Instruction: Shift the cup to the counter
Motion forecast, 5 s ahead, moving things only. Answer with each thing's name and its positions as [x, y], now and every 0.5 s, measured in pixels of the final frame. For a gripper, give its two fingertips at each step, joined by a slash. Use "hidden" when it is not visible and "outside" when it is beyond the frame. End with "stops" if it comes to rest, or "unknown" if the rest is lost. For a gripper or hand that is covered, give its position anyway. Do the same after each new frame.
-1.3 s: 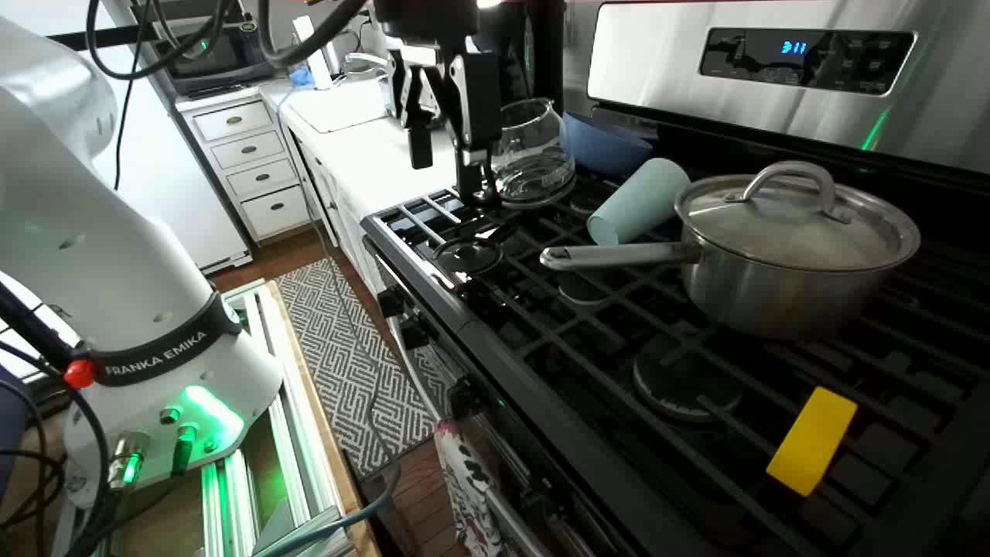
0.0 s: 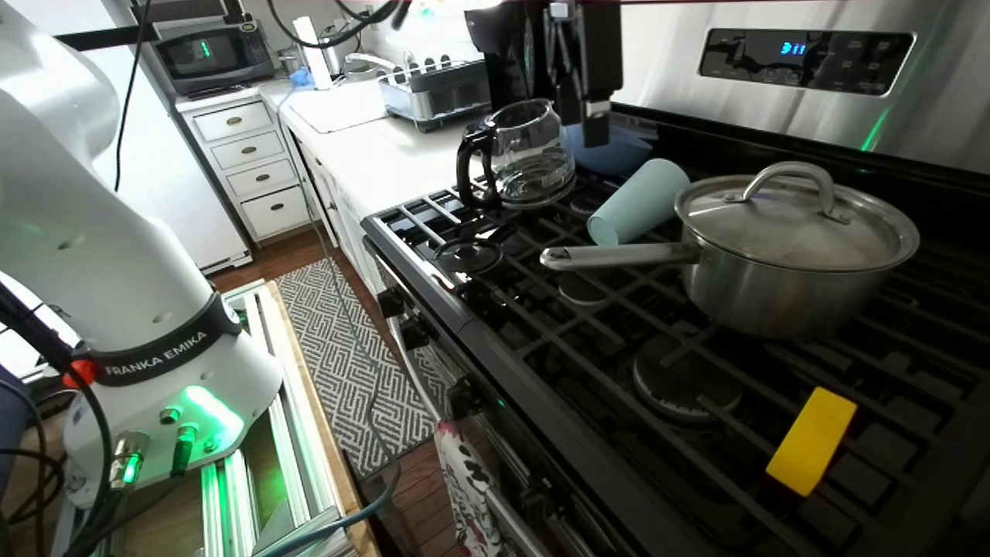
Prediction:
light teal cup: [639, 203] [639, 203] [639, 203] [639, 203] [639, 203] [639, 203] [638, 202] [643, 195] [658, 150] [676, 75] [628, 40]
gripper: [599, 144]/[576, 125] [666, 135]/[656, 120] [657, 145]/[658, 128] [664, 162]/[680, 146] [658, 155]/[675, 153] [654, 167]/[673, 170] [638, 180]/[654, 187] [639, 184]/[643, 187] [658, 158]/[659, 159] [694, 63]/[695, 64] [644, 17]/[643, 16]

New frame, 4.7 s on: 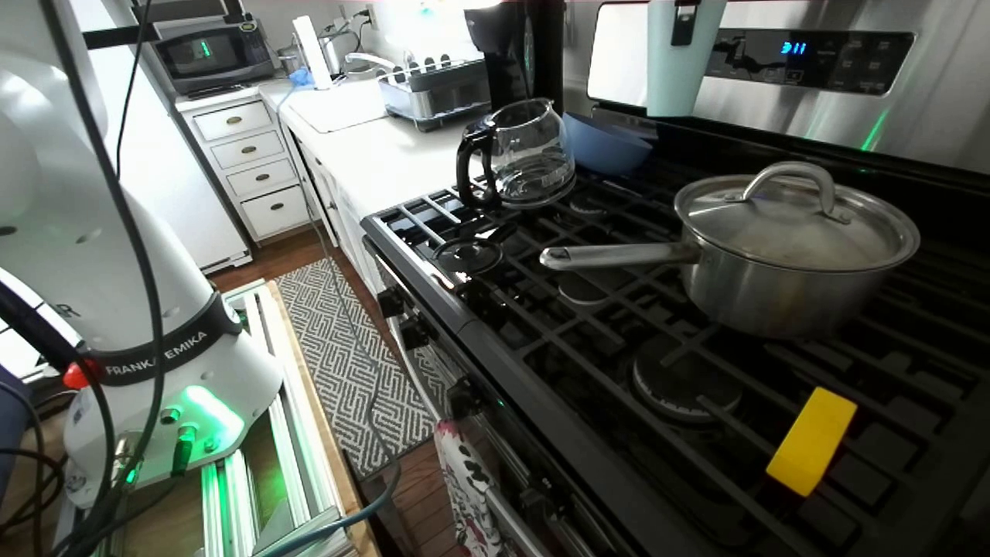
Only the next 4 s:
light teal cup: [682, 50] [601, 35] [521, 21] [457, 22] [439, 72] [447, 101] [455, 118] [464, 135] [469, 145]
gripper: [682, 45]/[682, 45] [620, 8]/[619, 7] [531, 10]/[528, 10] [467, 10]/[464, 9] [458, 80]/[455, 78] [466, 111]/[463, 110] [477, 132]/[474, 131] [483, 139]/[480, 138] [492, 135]/[474, 128]

